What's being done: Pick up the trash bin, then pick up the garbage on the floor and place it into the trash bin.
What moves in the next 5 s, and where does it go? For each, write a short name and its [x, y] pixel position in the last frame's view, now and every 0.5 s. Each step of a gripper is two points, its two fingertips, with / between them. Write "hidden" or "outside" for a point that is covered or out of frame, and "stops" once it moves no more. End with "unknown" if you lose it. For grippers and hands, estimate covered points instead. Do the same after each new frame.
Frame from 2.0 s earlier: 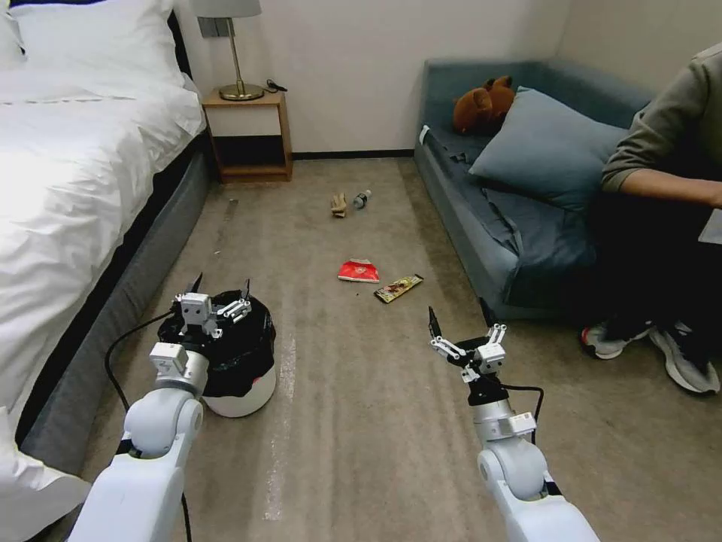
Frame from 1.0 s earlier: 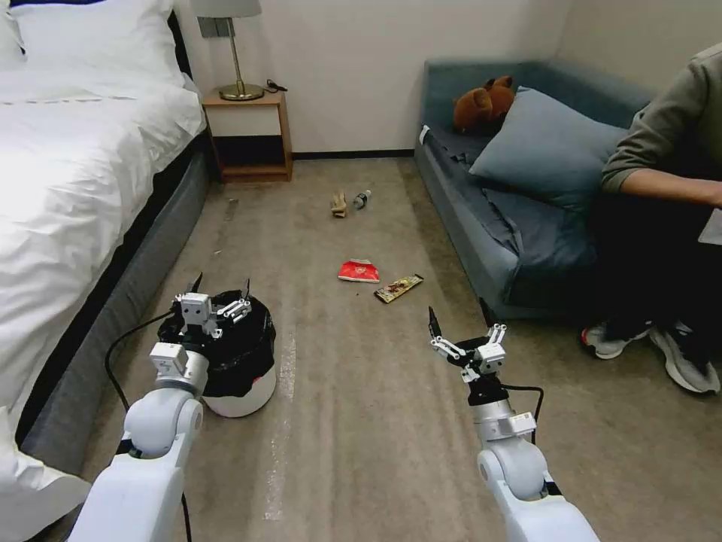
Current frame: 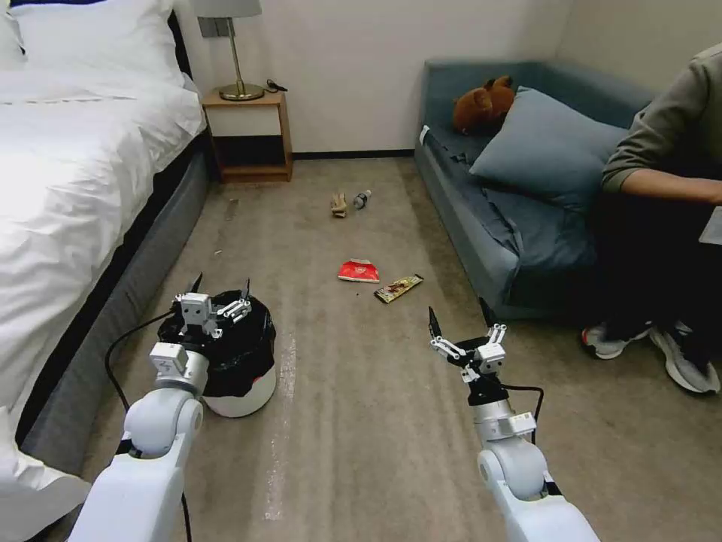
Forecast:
robot's left gripper: [200, 280]/[249, 285] [200, 280]/[249, 285] [200, 281]/[249, 285] [215, 309]/[257, 312] [239, 324]/[277, 327] [222, 278]/[265, 280] [222, 232]/[271, 237] [242, 195]/[301, 209] [156, 261]/[212, 259] [122, 286]/[179, 273] [119, 320]/[169, 298]
robot's right gripper: [479, 301]/[430, 311] [479, 301]/[430, 311] [483, 302]/[434, 311] [551, 327]/[502, 332] [602, 382]/[553, 379] [620, 374]/[568, 371] [655, 343]/[594, 340] [695, 298]/[620, 298] outside/[635, 255] outside/[640, 210] outside/[624, 205]

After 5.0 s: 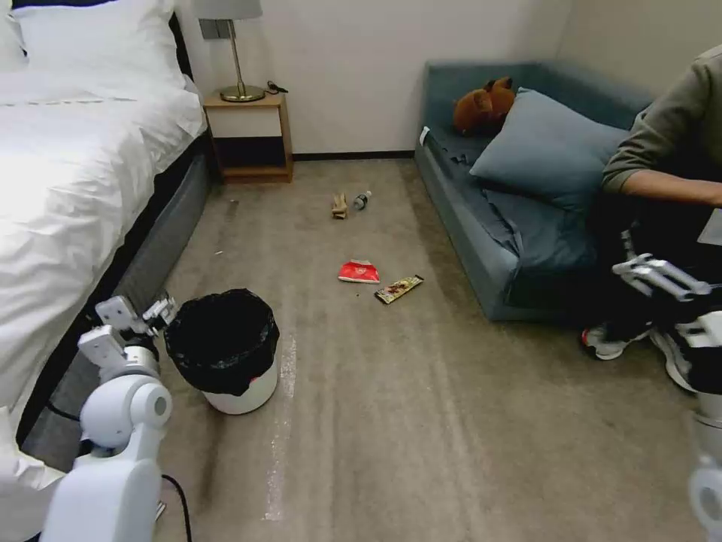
white trash bin with black liner: [222, 350] [222, 350] [222, 350] [222, 350] [222, 350] [222, 350] [227, 352] [233, 335] [239, 313] [238, 312] [236, 306]
robot's left gripper: [119, 320]/[169, 298] [140, 334]/[186, 311] [142, 323]/[188, 303] [141, 312]/[189, 295] [148, 350]/[187, 324] [176, 363]/[203, 342] [182, 364]/[190, 358] [183, 364]/[185, 363] [187, 314]/[188, 313] [178, 313]/[180, 312] [175, 307]/[177, 306]
robot's right gripper: outside/[624, 205] [562, 266]/[492, 278] [575, 275]/[504, 283] [568, 290]/[505, 286] [560, 292]/[498, 291] [561, 294]/[498, 294] [560, 296]/[496, 296] [554, 295]/[491, 298] [572, 289]/[508, 288] [576, 290]/[510, 291] [577, 292]/[511, 293]

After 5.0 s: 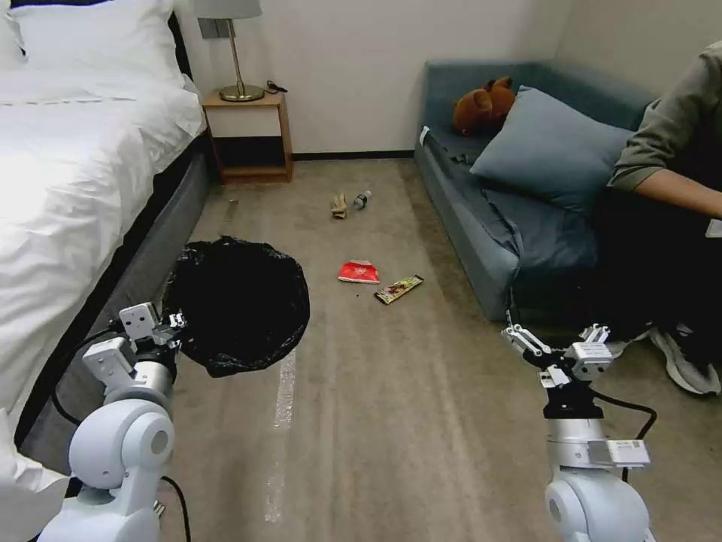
yellow snack wrapper: [398, 289] [399, 297] [400, 302] [403, 317] [406, 339] [410, 364] [413, 392] [416, 427] [421, 452] stops
red paper packet: [359, 272] [359, 280] [359, 285] [360, 298] [360, 317] [360, 340] [360, 365] [360, 396] [361, 419] stops
robot's left gripper: [175, 307]/[177, 306] [175, 308]/[177, 307] [175, 308]/[177, 308] [174, 309]/[176, 309] [169, 312]/[171, 312] [164, 311]/[166, 310] [161, 313]/[163, 312] [163, 313]/[165, 312] [164, 317]/[166, 316] [183, 319]/[185, 319] [184, 318]/[186, 318]
robot's right gripper: [577, 292]/[511, 293] [573, 293]/[508, 294] [571, 292]/[506, 294] [569, 292]/[504, 294] [568, 293]/[502, 296] [566, 296]/[500, 299] [564, 297]/[498, 300] [562, 297]/[498, 300] [556, 298]/[493, 302] [514, 316]/[461, 320] [472, 353]/[429, 348]

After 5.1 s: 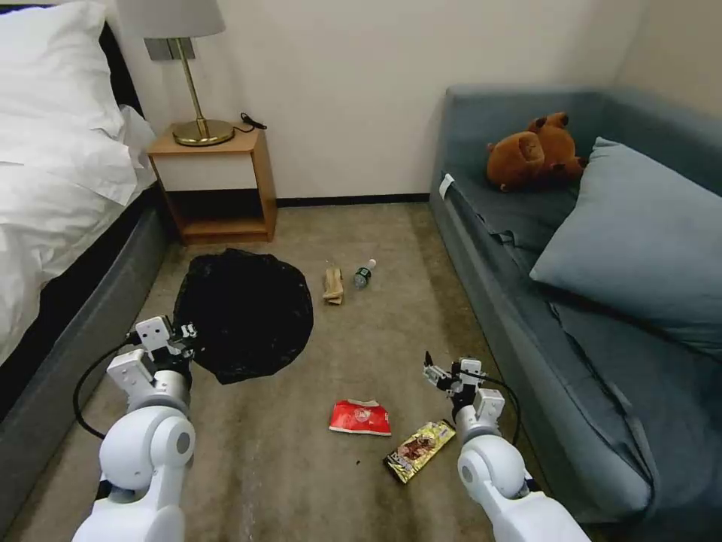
white trash bin with black liner: [244, 315] [249, 321] [247, 325] [246, 326] [247, 326] [247, 324] [247, 321] [248, 322] [249, 324] [252, 327] [260, 335]
yellow snack wrapper: [420, 452] [420, 452] [420, 452] [420, 451] [420, 451] [421, 451] [423, 453] [429, 438] [436, 419] [437, 383] [403, 288]
robot's left gripper: [186, 318]/[188, 317] [193, 324]/[195, 323] [191, 329]/[193, 328] [192, 328]/[194, 328] [190, 331]/[192, 330] [187, 326]/[189, 325] [189, 325]/[191, 325] [190, 324]/[192, 323] [192, 325]/[194, 324] [196, 331]/[198, 330] [208, 340]/[210, 339]
robot's right gripper: [467, 360]/[426, 355] [443, 427]/[404, 419] [449, 446]/[411, 436] [451, 444]/[415, 432] [449, 443]/[414, 433] [452, 443]/[416, 432] [456, 440]/[428, 433] [446, 431]/[438, 429] [444, 425]/[444, 425] [453, 356]/[452, 356] [420, 259]/[420, 259]

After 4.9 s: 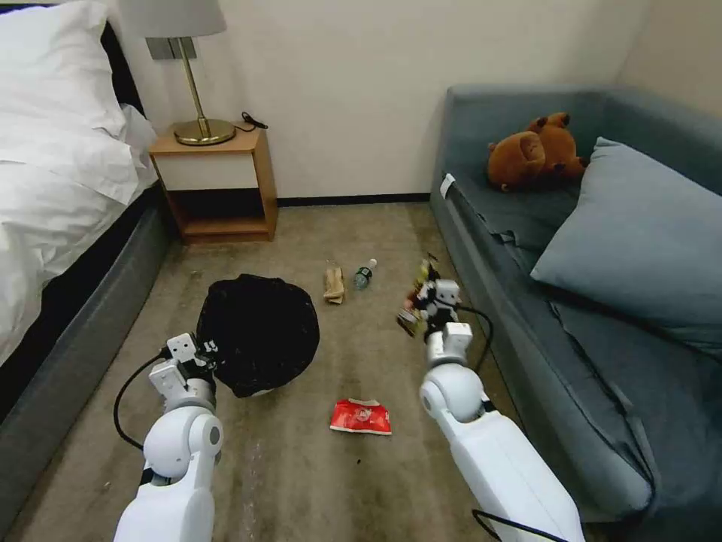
white trash bin with black liner: [257, 334] [269, 340] [272, 337] [273, 334] [270, 331] [266, 327] [263, 325] [266, 330] [266, 335] [267, 340] [269, 342]
yellow snack wrapper: [417, 297] [343, 253] [300, 271] [277, 292] [283, 317] [289, 342] [286, 338] [290, 343] [289, 348] [290, 352] [291, 355]
robot's left gripper: [205, 337]/[207, 336] [220, 342]/[221, 341] [223, 343]/[225, 342] [226, 337]/[227, 337] [227, 334]/[229, 334] [216, 333]/[218, 332] [212, 328]/[214, 327] [217, 336]/[218, 335] [214, 341]/[216, 341] [217, 345]/[219, 344] [218, 347]/[220, 346]
robot's right gripper: [431, 270]/[431, 270] [345, 218]/[345, 218] [299, 223]/[298, 223] [278, 260]/[278, 260] [300, 273]/[281, 278] [353, 236]/[307, 243] [398, 292]/[360, 305] [367, 347]/[339, 372] [369, 378]/[349, 408] [375, 386]/[357, 416] [379, 391]/[365, 412]

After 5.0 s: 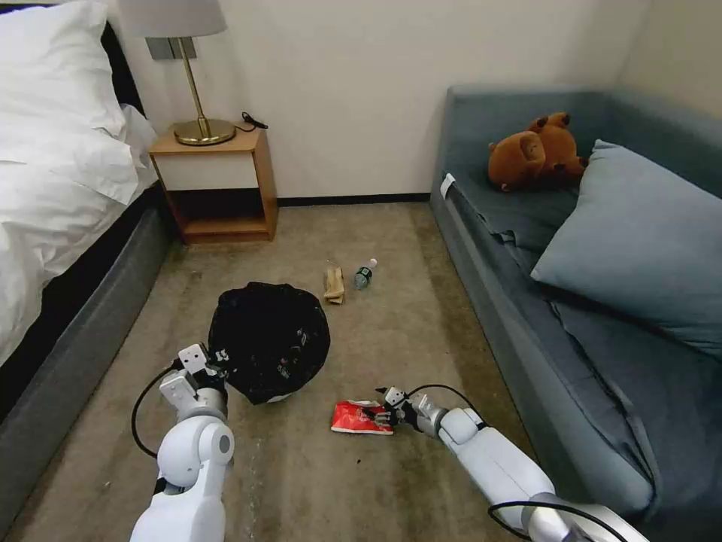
white trash bin with black liner: [269, 342] [271, 343] [273, 344] [274, 345] [273, 345] [277, 344] [286, 341] [289, 340] [284, 341] [281, 335] [273, 332]
yellow snack wrapper: [291, 355] [293, 355] [295, 356] [297, 357] [296, 358] [301, 355] [308, 353] [312, 352] hidden hidden hidden
red paper packet: [362, 418] [367, 403] [372, 388] [378, 358] [388, 270] [324, 253] [293, 280] [281, 315] [283, 350] [282, 360] [275, 358]
robot's left gripper: [218, 347]/[220, 346] [220, 349]/[222, 349] [223, 347]/[225, 346] [225, 352]/[227, 352] [223, 350]/[225, 349] [230, 348]/[232, 347] [239, 345]/[240, 344] [240, 341]/[242, 340] [237, 341]/[238, 340] [230, 336]/[232, 336] [225, 336]/[226, 336]
robot's right gripper: [379, 391]/[365, 412] [374, 401]/[371, 406] [373, 397]/[373, 397] [394, 358]/[394, 358] [411, 275]/[411, 275] [336, 253]/[336, 253] [298, 282]/[298, 282] [307, 305]/[297, 310] [333, 295]/[301, 308] [443, 278]/[398, 281] [468, 302]/[422, 303]

